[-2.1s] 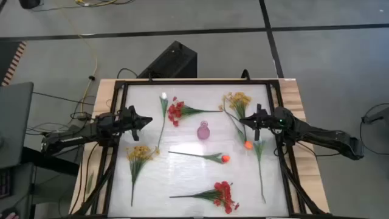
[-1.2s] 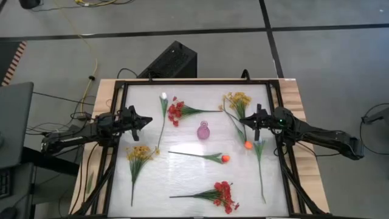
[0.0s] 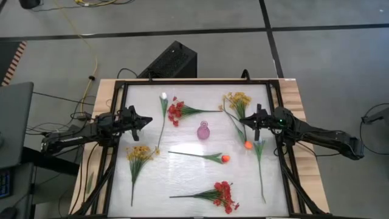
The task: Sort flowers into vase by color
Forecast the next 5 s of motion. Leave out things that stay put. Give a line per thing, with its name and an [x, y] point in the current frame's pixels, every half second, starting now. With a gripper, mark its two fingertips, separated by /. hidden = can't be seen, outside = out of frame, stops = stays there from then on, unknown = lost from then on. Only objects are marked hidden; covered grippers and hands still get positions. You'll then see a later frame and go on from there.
red flower bunch: [184, 111] [184, 111] [184, 111] [184, 111] [184, 111] [184, 111] [185, 109] [178, 88] [175, 81] [179, 90] [183, 99]
robot's left gripper: [152, 119]/[152, 119] [152, 119]/[152, 119] [152, 119]/[152, 119] [152, 117]/[152, 117] [152, 120]/[152, 120] [152, 119]/[152, 119] [152, 120]/[152, 120] [148, 114]/[148, 114] [143, 108]/[143, 108] stops
robot's right gripper: [239, 121]/[240, 120] [239, 121]/[240, 120] [240, 115]/[240, 114] [230, 107]/[230, 107] [208, 105]/[209, 103] [202, 111]/[203, 108] [203, 112]/[204, 110] [199, 98]/[199, 98] [194, 93]/[194, 93] [197, 108]/[197, 108] [194, 113]/[194, 113]

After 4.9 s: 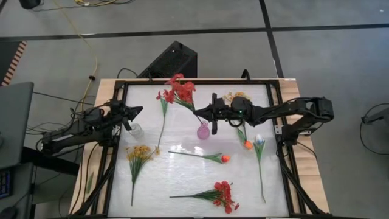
red flower bunch: [183, 97] [184, 106] [185, 114] [194, 118] [205, 120] [214, 121] stops
red flower bunch: [216, 196] [216, 196] [216, 196] [216, 196] [216, 196] [216, 196] [216, 196] [216, 194] [219, 193] [229, 190] [237, 175]
robot's left gripper: [143, 108]/[143, 108] [143, 109]/[143, 109] [143, 109]/[143, 109] [143, 111]/[143, 111] [145, 115]/[145, 115] [146, 123]/[146, 123] [146, 127]/[146, 127] stops
robot's right gripper: [193, 113]/[193, 113] [197, 113]/[197, 113] [198, 121]/[198, 119] [213, 125]/[212, 117] [226, 145]/[225, 138] [213, 181]/[213, 177] [193, 204]/[194, 196] [192, 204]/[194, 195] [200, 199]/[201, 192] [211, 193]/[211, 193] [221, 175]/[221, 174]

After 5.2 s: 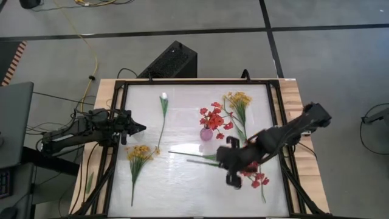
red flower bunch: [239, 168] [244, 115] [249, 61] [245, 66] [239, 97] [240, 110] [240, 111] [241, 112] [242, 109] [248, 91] [254, 73]
robot's left gripper: [146, 128]/[146, 128] [146, 126]/[146, 126] [144, 116]/[144, 116] [142, 110]/[142, 110] [143, 113]/[143, 113] [144, 113]/[144, 113] [144, 114]/[144, 114] [144, 114]/[144, 114] [145, 116]/[145, 116] stops
robot's right gripper: [220, 168]/[220, 167] [222, 118]/[222, 117] [235, 61]/[236, 60] [226, 74]/[226, 73] [225, 101]/[224, 100] [227, 104]/[231, 98] [225, 106]/[232, 105] [221, 103]/[226, 107] [222, 107]/[225, 113] [222, 106]/[224, 111] [229, 87]/[229, 88]

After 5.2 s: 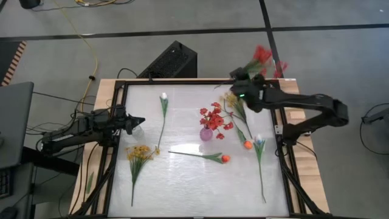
red flower bunch: [257, 66] [244, 87] [232, 126] [208, 165] [184, 140] [188, 124] [196, 108] [213, 80] [219, 58] [212, 73] [210, 80]
robot's left gripper: [145, 119]/[145, 119] [143, 115]/[143, 115] [143, 114]/[143, 114] [143, 113]/[143, 113] [143, 113]/[143, 113] [143, 113]/[143, 113] [143, 114]/[143, 114] [142, 114]/[142, 114] [142, 113]/[142, 113] stops
robot's right gripper: [237, 73]/[237, 73] [223, 79]/[223, 79] [223, 126]/[223, 125] [205, 157]/[205, 157] [190, 132]/[190, 131] [193, 116]/[193, 115] [196, 112]/[196, 112] [210, 94]/[211, 93] [208, 79]/[208, 79] [207, 94]/[207, 94] [204, 101]/[204, 101]

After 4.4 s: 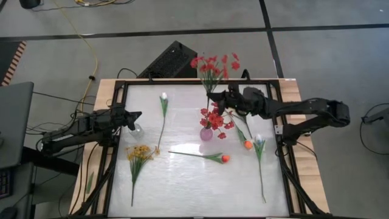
red flower bunch: [215, 120] [215, 123] [216, 125] [218, 127] [221, 132] [224, 136] [226, 137] [229, 136] stops
red flower bunch: [212, 72] [210, 79] [209, 86] [208, 92] [210, 98] [211, 104] [213, 105] [216, 105] [219, 104] stops
pink glass vase: [206, 133] [207, 133] [208, 134] [209, 136] [212, 138] [216, 140] [218, 141] [220, 140] stops
robot's left gripper: [141, 113]/[141, 113] [140, 110]/[140, 110] [139, 110]/[139, 110] [139, 109]/[139, 109] [139, 109]/[139, 109] [139, 109]/[139, 109] [152, 112]/[152, 113] [170, 114]/[171, 117] [198, 111]/[199, 117] [223, 119]/[222, 125] [225, 120]/[225, 123]
robot's right gripper: [207, 93]/[207, 93] [204, 99]/[205, 99] [205, 103]/[205, 103] [206, 108]/[207, 107] [209, 112]/[209, 111] [210, 118]/[211, 117] [211, 119]/[211, 118] [218, 116]/[218, 115] stops

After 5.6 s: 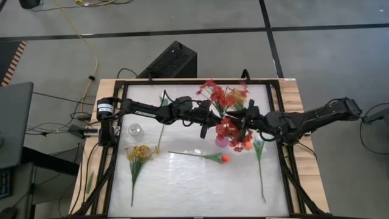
red flower bunch: [224, 101] [225, 109] [223, 114] [219, 115] [218, 115] [218, 115] [218, 115] [221, 119] [222, 122] [221, 122] [220, 120]
robot's left gripper: [225, 122]/[225, 122] [223, 128]/[223, 128] [222, 128]/[222, 131] [219, 127]/[217, 134] [203, 121]/[202, 129] [186, 110]/[185, 118] [203, 93]/[203, 93] [221, 106]/[221, 106] [216, 113]/[216, 113] [210, 99]/[210, 99] [175, 83]/[175, 83]
robot's right gripper: [224, 117]/[226, 113] [239, 111]/[239, 105] [243, 112]/[243, 106] [243, 112]/[243, 106] [241, 112]/[241, 105] [237, 113]/[237, 106] [234, 114]/[234, 107] [235, 118]/[235, 111] [232, 121]/[233, 114] [240, 90]/[242, 86] [236, 108]/[239, 106]

